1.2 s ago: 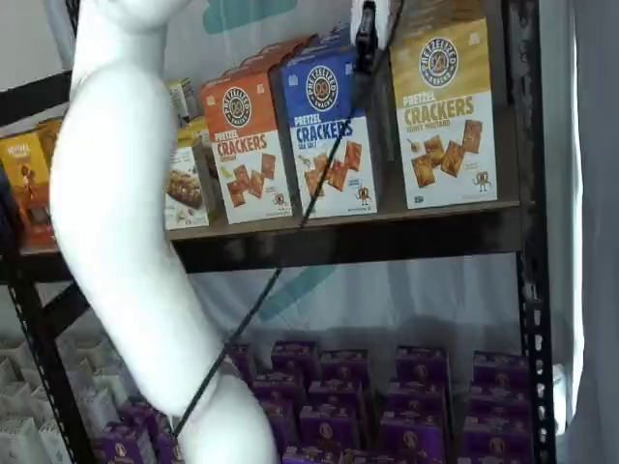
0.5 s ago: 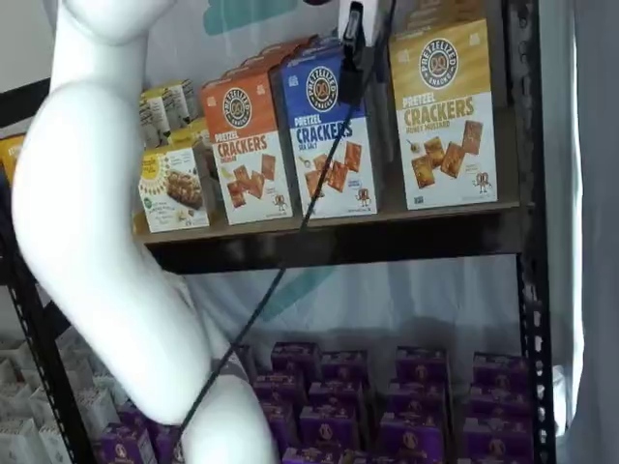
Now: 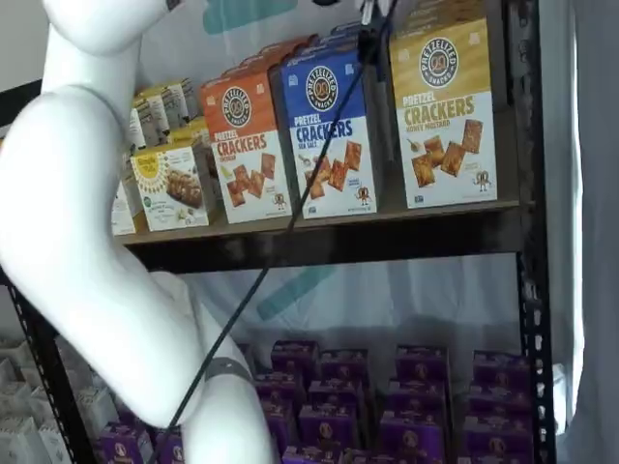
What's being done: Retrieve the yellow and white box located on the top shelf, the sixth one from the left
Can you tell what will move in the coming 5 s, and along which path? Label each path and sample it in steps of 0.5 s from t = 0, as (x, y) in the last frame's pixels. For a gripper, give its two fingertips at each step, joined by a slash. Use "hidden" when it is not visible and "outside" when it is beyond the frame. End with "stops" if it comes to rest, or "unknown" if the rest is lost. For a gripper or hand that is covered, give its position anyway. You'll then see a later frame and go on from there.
robot gripper: (367, 64)/(383, 77) (399, 56)/(409, 62) (411, 59)/(421, 64) (419, 63)/(428, 66) (422, 66)/(431, 66) (423, 67)/(432, 64) (421, 69)/(430, 62) (418, 70)/(427, 62) (419, 68)/(428, 61) stops

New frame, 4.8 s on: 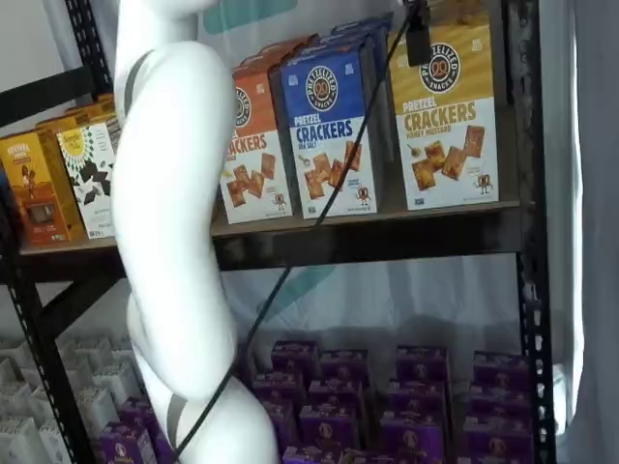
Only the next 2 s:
yellow and white cracker box: (445, 118) (443, 116) (430, 123) (406, 145) (383, 169)
robot gripper: (420, 66)/(429, 59) (417, 63)/(427, 57) (404, 67)/(415, 60) (379, 87)/(390, 78) (353, 112)/(366, 99)

